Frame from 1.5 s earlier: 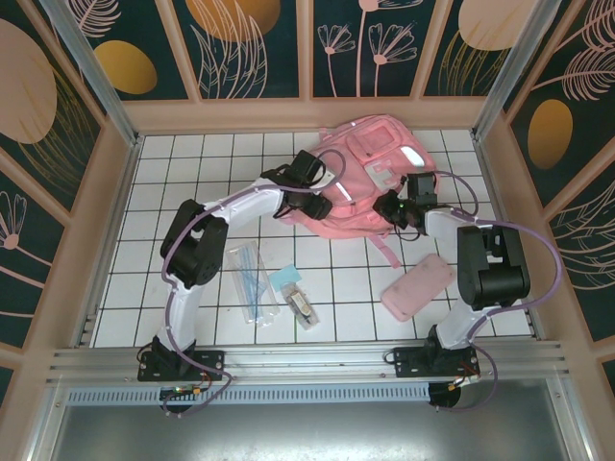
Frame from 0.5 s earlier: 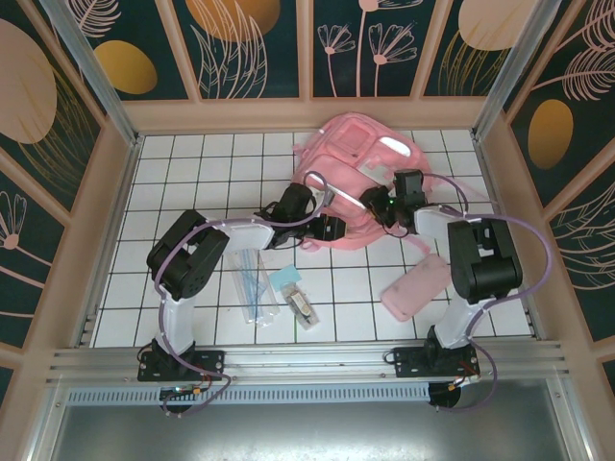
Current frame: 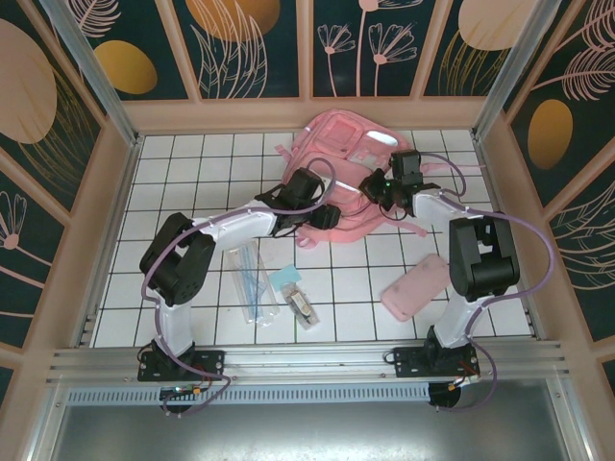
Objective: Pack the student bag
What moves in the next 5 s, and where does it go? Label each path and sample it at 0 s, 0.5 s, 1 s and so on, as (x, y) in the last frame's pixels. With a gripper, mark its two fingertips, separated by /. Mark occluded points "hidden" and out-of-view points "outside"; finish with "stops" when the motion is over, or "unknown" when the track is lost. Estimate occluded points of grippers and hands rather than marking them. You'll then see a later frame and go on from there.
robot's left gripper: (318, 209)/(335, 215) (324, 211)/(338, 217) (326, 210)/(342, 217) (325, 212)/(342, 216) (329, 207)/(347, 212) (337, 210)/(343, 212) (340, 209)/(341, 210) (333, 208)/(334, 208) (310, 210)/(311, 211) (289, 200)/(290, 200) (326, 214)/(327, 214)
robot's right gripper: (361, 188)/(361, 188) (361, 189)/(361, 189) (361, 185)/(361, 185) (362, 176)/(362, 176) (361, 171)/(361, 171) (363, 170)/(363, 170) (362, 169)/(362, 170) (362, 170)/(362, 170) (361, 171)/(361, 171) (363, 171)/(363, 171) (362, 142)/(373, 152)

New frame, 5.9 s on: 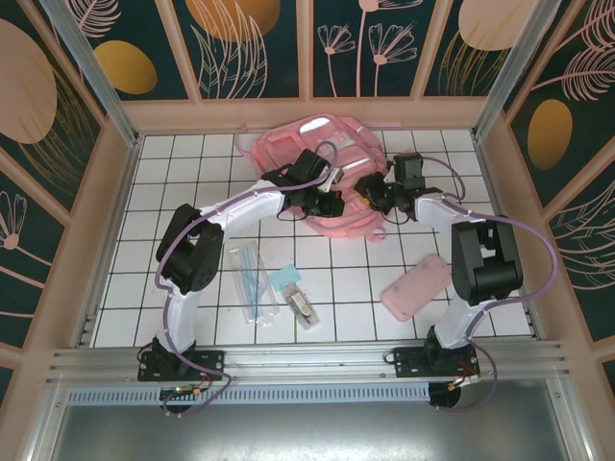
robot's left gripper: (341, 211)/(342, 211) (322, 219)/(322, 219) (298, 209)/(298, 209) (285, 205)/(286, 205) (271, 186)/(271, 186) (265, 181)/(266, 181) (228, 173)/(246, 173) (237, 181)/(265, 170) (276, 187)/(300, 174) (281, 193)/(300, 175) (280, 194)/(300, 176)
robot's right gripper: (355, 188)/(360, 194) (351, 190)/(351, 191) (351, 188)/(351, 188) (351, 187)/(351, 188) (349, 185)/(349, 185) (348, 183)/(348, 183) (350, 181)/(350, 181) (343, 177)/(356, 187) (358, 165)/(358, 166) (364, 165)/(372, 172) (364, 166)/(372, 170)

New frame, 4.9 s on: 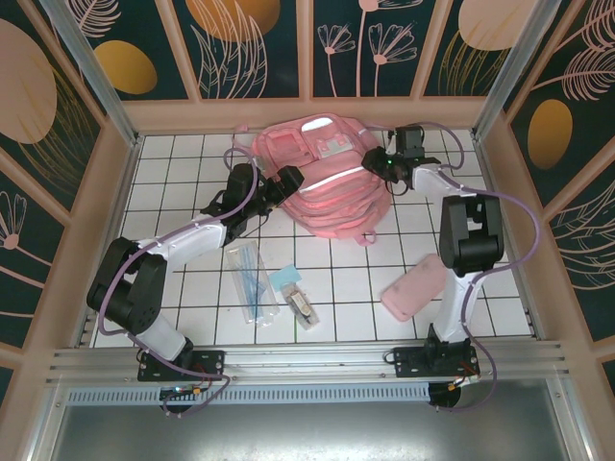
pink backpack: (325, 174) (318, 173) (312, 173) (310, 173) (312, 172) (316, 173) (319, 175) (323, 177) stops
pink pencil case: (418, 287) (418, 287) (418, 287) (418, 287) (418, 287) (418, 287) (418, 287) (418, 287) (417, 283) (415, 276) (414, 269)
robot's left gripper: (280, 193)/(300, 176) (279, 195)/(299, 178) (276, 201)/(297, 184) (269, 206)/(291, 190) (272, 201)/(291, 181) (282, 175)/(289, 167) (290, 159)/(291, 157) (298, 155)/(298, 153) stops
robot's right gripper: (365, 162)/(372, 166) (359, 170)/(369, 174) (348, 183)/(349, 184) (344, 155)/(345, 155) (343, 155)/(344, 155) (347, 152)/(347, 152) (353, 139)/(369, 155) (400, 209)/(429, 227) (399, 274)/(428, 297) (396, 280)/(420, 306) (395, 276)/(419, 298)

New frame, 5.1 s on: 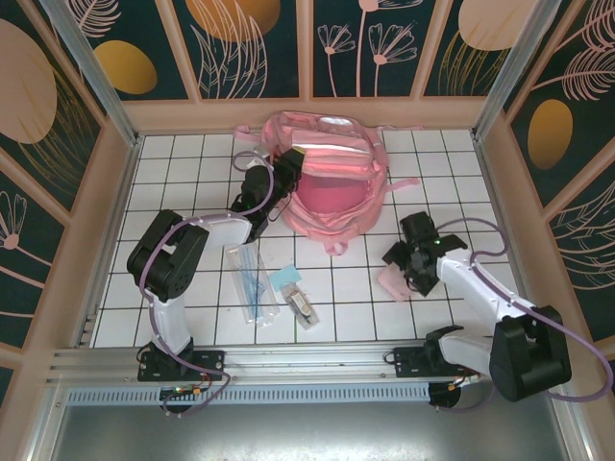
pink backpack: (327, 176) (322, 175) (317, 174) (319, 176) (321, 181) (307, 180) (322, 181) (319, 181) (321, 180) (324, 181) (320, 190)
pink pencil case: (413, 268) (371, 227) (329, 186) (328, 187) (327, 181) (316, 177) (324, 179) (320, 161) (322, 161) (325, 161) (321, 173)
robot's left gripper: (303, 153)/(303, 151) (306, 146)/(306, 144) (294, 149)/(294, 147) (300, 150)/(300, 148) (299, 157)/(299, 155) (289, 156)/(289, 154) (299, 159)/(299, 157) (296, 158)/(295, 156) (301, 155)/(301, 153) (297, 158)/(297, 156) (292, 161)/(292, 158)
robot's right gripper: (392, 263)/(416, 284) (343, 217)/(368, 230) (317, 197)/(347, 202) (336, 221)/(351, 224) (323, 217)/(330, 219) (316, 185)/(324, 185) (329, 208)/(329, 208) (321, 184)/(321, 184) (314, 202)/(331, 201) (262, 285)/(277, 277) (241, 303)/(265, 286)

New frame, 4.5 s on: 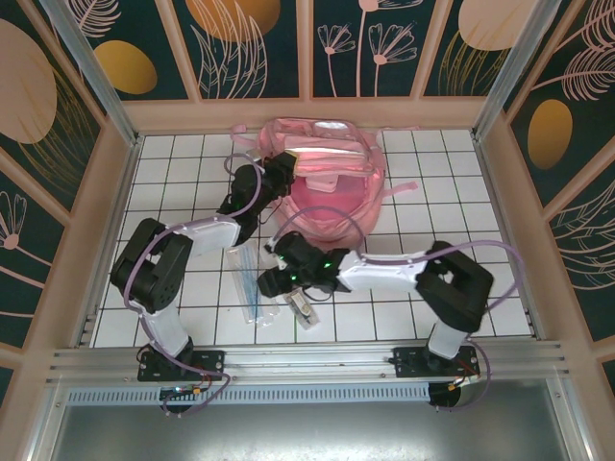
clear pouch with blue ruler set: (253, 283) (253, 283) (256, 284) (259, 281) (263, 276) (286, 256) (312, 228) (317, 207) (316, 183) (320, 173) (330, 173)
robot's left gripper: (297, 158)/(297, 156) (292, 160)/(292, 158) (291, 163)/(291, 160) (291, 163)/(291, 160) (291, 162)/(291, 160) (292, 157)/(292, 155) (293, 157)/(293, 154) (295, 159)/(295, 157) (294, 164)/(294, 161) (301, 158)/(301, 156) (311, 167)/(311, 159)
robot's right gripper: (263, 284)/(278, 276) (241, 302)/(264, 286) (247, 302)/(269, 286) (258, 294)/(264, 289) (265, 285)/(267, 284) (296, 268)/(296, 268) (321, 236)/(321, 236) (323, 215)/(323, 215) (321, 179)/(323, 186) (336, 175)/(347, 191) (352, 203)/(373, 212)

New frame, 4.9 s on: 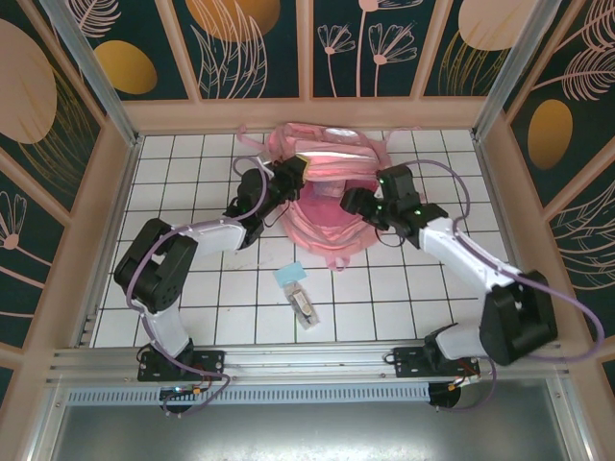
pink backpack: (330, 188) (331, 189) (332, 189) (334, 190) (337, 190) (341, 190) (341, 188) (340, 186) (341, 186) (343, 185) (347, 182)
robot's left gripper: (308, 163)/(308, 160) (285, 200)/(297, 181) (246, 174)/(263, 156) (274, 167)/(281, 161) (290, 203)/(296, 195) (278, 200)/(288, 186) (278, 198)/(286, 186) (278, 200)/(285, 188) (278, 202)/(284, 189) (279, 200)/(285, 187) (278, 184)/(283, 170)
robot's right gripper: (345, 201)/(363, 211) (387, 188)/(412, 207) (372, 203)/(393, 222) (368, 203)/(385, 217) (377, 163)/(398, 175) (343, 172)/(364, 183) (295, 218)/(307, 228) (290, 217)/(297, 224) (292, 214)/(299, 223) (299, 220)/(300, 220) (318, 248)/(319, 248)

